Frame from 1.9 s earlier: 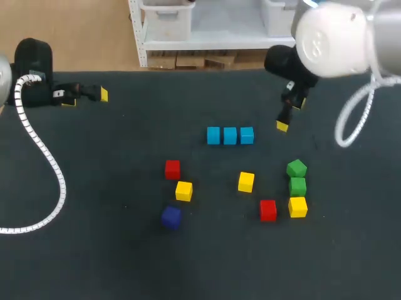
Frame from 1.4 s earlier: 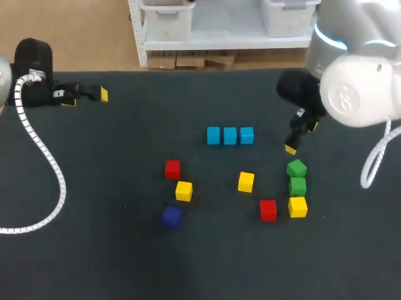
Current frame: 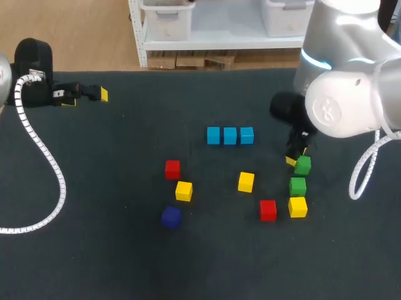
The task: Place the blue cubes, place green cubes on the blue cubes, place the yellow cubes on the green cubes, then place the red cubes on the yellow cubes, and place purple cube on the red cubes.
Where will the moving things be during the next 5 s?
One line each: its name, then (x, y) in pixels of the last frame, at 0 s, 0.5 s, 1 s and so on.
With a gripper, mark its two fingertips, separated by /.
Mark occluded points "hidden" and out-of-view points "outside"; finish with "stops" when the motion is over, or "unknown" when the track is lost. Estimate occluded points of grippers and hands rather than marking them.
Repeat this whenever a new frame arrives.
green cube: (303, 166) (302, 165) (302, 164) (302, 164) (303, 162) (304, 160) (304, 162) (304, 162) (300, 160) (280, 151) (259, 142)
right gripper: (291, 163)/(300, 154) (300, 157)/(304, 148) (306, 161)/(309, 146) (305, 173)/(309, 149) (302, 164)/(306, 147) (304, 152)/(306, 144) (306, 157)/(308, 145) (308, 170)/(309, 148) (301, 165)/(301, 151) (283, 155)/(280, 141) (264, 145)/(260, 132)

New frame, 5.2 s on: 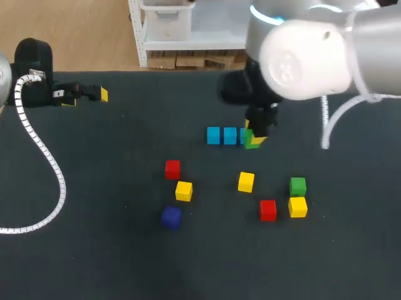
green cube: (251, 139) (229, 137) (226, 133) (222, 131) (220, 128) stops
right gripper: (257, 141)/(251, 128) (234, 139)/(229, 127) (229, 135)/(226, 123) (225, 134)/(222, 122) (222, 131)/(221, 119) (222, 130)/(221, 119) (223, 130)/(221, 119) (223, 131)/(222, 119) (222, 130)/(221, 119) (223, 130)/(222, 115) (233, 137)/(232, 115)

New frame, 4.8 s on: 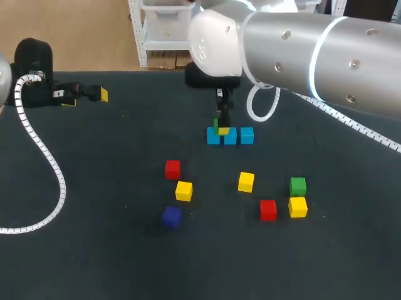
green cube: (298, 187) (298, 187) (298, 187) (298, 187) (298, 187) (298, 187) (298, 186) (298, 186) (296, 185) (296, 167) (279, 142)
right gripper: (223, 133)/(222, 111) (247, 143)/(246, 121) (271, 153)/(270, 130) (291, 170)/(287, 144) (301, 185)/(295, 155) (301, 186)/(296, 161) (302, 186)/(298, 166) (306, 199)/(299, 170) (303, 195)/(299, 175) (301, 172)/(299, 157) (285, 148)/(282, 133)

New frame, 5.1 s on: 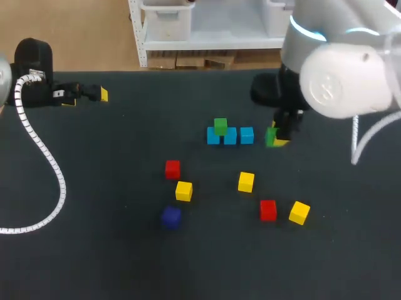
green cube: (274, 137) (254, 128) (247, 127) (243, 128) stops
right gripper: (279, 144)/(277, 129) (259, 134)/(258, 120) (251, 133)/(249, 119) (247, 133)/(246, 120) (246, 133)/(245, 120) (246, 133)/(245, 120) (246, 133)/(245, 119) (245, 134)/(243, 121) (244, 137)/(243, 119) (243, 137)/(242, 117) (241, 136)/(241, 118)

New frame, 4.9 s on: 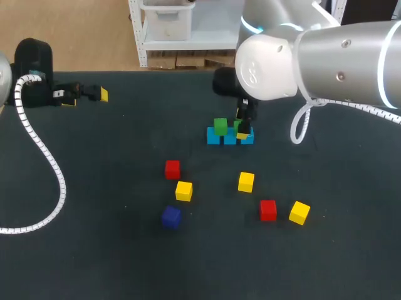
yellow cube: (246, 182) (246, 182) (246, 182) (246, 182) (246, 182) (246, 182) (246, 182) (246, 182) (246, 182) (246, 181) (241, 157)
right gripper: (241, 137)/(241, 117) (241, 133)/(242, 121) (247, 131)/(249, 115) (252, 128)/(255, 109) (258, 126)/(262, 103) (261, 156)/(261, 127) (264, 186)/(259, 152) (249, 190)/(251, 162) (248, 198)/(250, 172) (248, 186)/(249, 171) (246, 160)/(244, 146)

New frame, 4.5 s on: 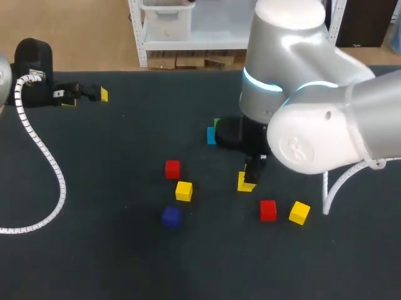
yellow cube: (246, 181) (241, 157) (236, 132) (233, 122) (232, 122) (231, 121) (231, 120) stops
right gripper: (248, 186)/(249, 171) (246, 160)/(244, 146) (244, 135)/(239, 121) (241, 124)/(236, 111) (238, 124)/(234, 111) (235, 123)/(233, 111) (235, 122)/(234, 110) stops

